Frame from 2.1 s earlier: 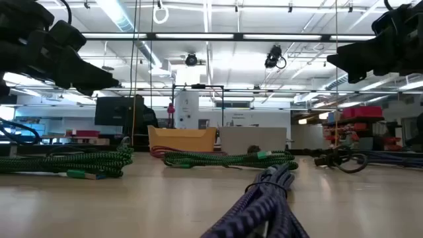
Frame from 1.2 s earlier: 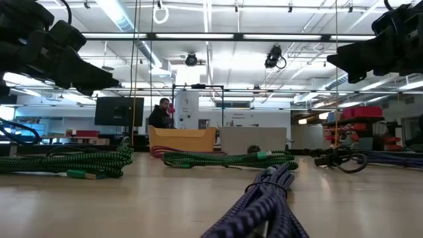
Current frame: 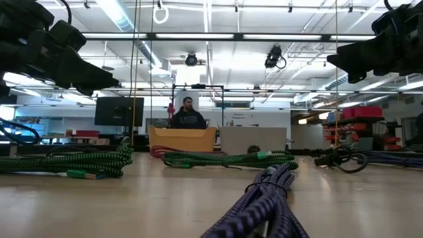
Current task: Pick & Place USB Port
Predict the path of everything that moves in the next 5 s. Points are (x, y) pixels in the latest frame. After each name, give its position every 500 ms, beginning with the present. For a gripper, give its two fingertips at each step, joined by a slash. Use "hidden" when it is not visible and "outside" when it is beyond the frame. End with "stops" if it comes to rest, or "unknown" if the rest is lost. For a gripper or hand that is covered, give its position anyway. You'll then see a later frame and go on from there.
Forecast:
robot's left gripper: (117, 84)/(111, 78) (115, 83)/(108, 73) (111, 79)/(101, 68) (113, 71)/(102, 58) (118, 62)/(111, 49) (123, 67)/(119, 56) (125, 59)/(122, 49) stops
robot's right gripper: (336, 53)/(327, 60) (336, 53)/(327, 60) (336, 53)/(327, 60) (337, 34)/(328, 43) outside outside/(340, 3) (312, 41)/(319, 41) (288, 73)/(292, 76) (314, 107)/(319, 104) (318, 132)/(320, 127) (318, 143)/(319, 135)

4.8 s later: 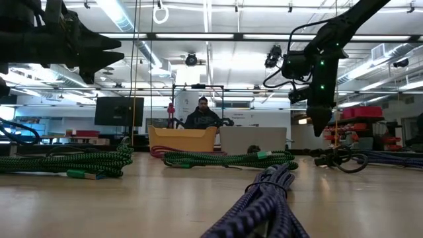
small black USB cable: (319, 153) (319, 153) (319, 153) (319, 153) (319, 145) (300, 109) (270, 69) (251, 102) (255, 109) (257, 112) (255, 117)
robot's right gripper: (317, 136)/(318, 130) (319, 146)/(320, 138) (317, 151)/(319, 143) (315, 157)/(315, 148) (321, 149)/(321, 149) (301, 100)/(301, 100) (264, 66)/(264, 66) (248, 102)/(248, 102) (250, 104)/(250, 104) (252, 109)/(253, 108) (251, 110)/(256, 109)

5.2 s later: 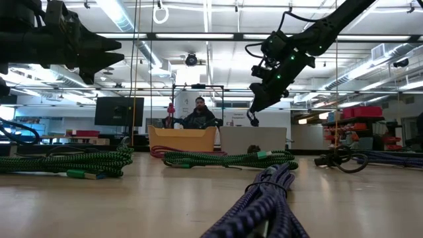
robot's right gripper: (250, 111)/(256, 110) (247, 111)/(251, 112) (254, 119)/(255, 122) (254, 121)/(261, 124) (255, 144)/(264, 146) (248, 146)/(259, 148) (262, 159)/(273, 161) (248, 131)/(257, 136) (241, 126)/(249, 131) (242, 125)/(241, 124) (251, 129)/(250, 125)

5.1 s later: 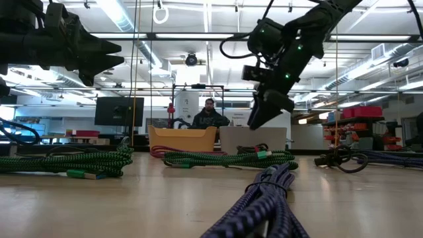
black cable with red connectors: (253, 151) (253, 151) (253, 152) (254, 153) (278, 145) (271, 100) (252, 80) (250, 104) (251, 108) hidden hidden
robot's right gripper: (252, 128)/(250, 123) (253, 138)/(250, 133) (254, 146)/(250, 141) (252, 159)/(249, 153) (264, 149)/(264, 149) (257, 101)/(257, 101) (239, 80)/(240, 80) (237, 103)/(237, 103) (239, 107)/(239, 107) (240, 109)/(242, 108) (249, 113)/(251, 112)

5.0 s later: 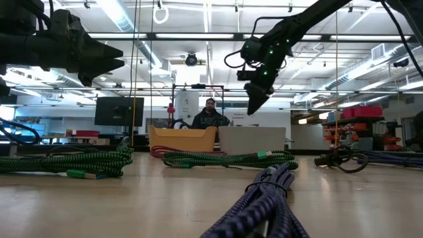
looped black USB cable: (341, 159) (341, 159) (341, 159) (341, 159) (342, 160) (346, 162) (342, 154) (311, 112) (284, 90) (268, 96) (261, 105)
robot's right gripper: (249, 113)/(251, 112) (284, 97)/(285, 101) (337, 117)/(336, 119) (331, 133)/(333, 135) (333, 149)/(336, 151) (332, 164)/(339, 166) (347, 173)/(347, 173) (315, 116)/(315, 116) (271, 90)/(272, 90) (264, 95)/(264, 95) (257, 107)/(257, 107)

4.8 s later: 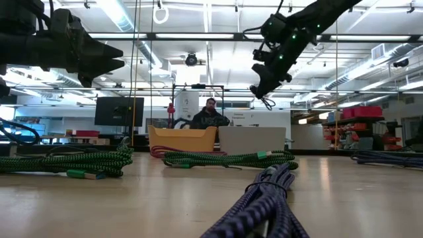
looped black USB cable: (262, 97) (258, 117) hidden hidden hidden hidden hidden hidden hidden hidden hidden
robot's right gripper: (256, 96)/(257, 96) (252, 118)/(252, 118) (251, 119)/(253, 119) (247, 117)/(253, 116) (263, 83)/(268, 89) (298, 29)/(298, 49) outside outside outside outside outside

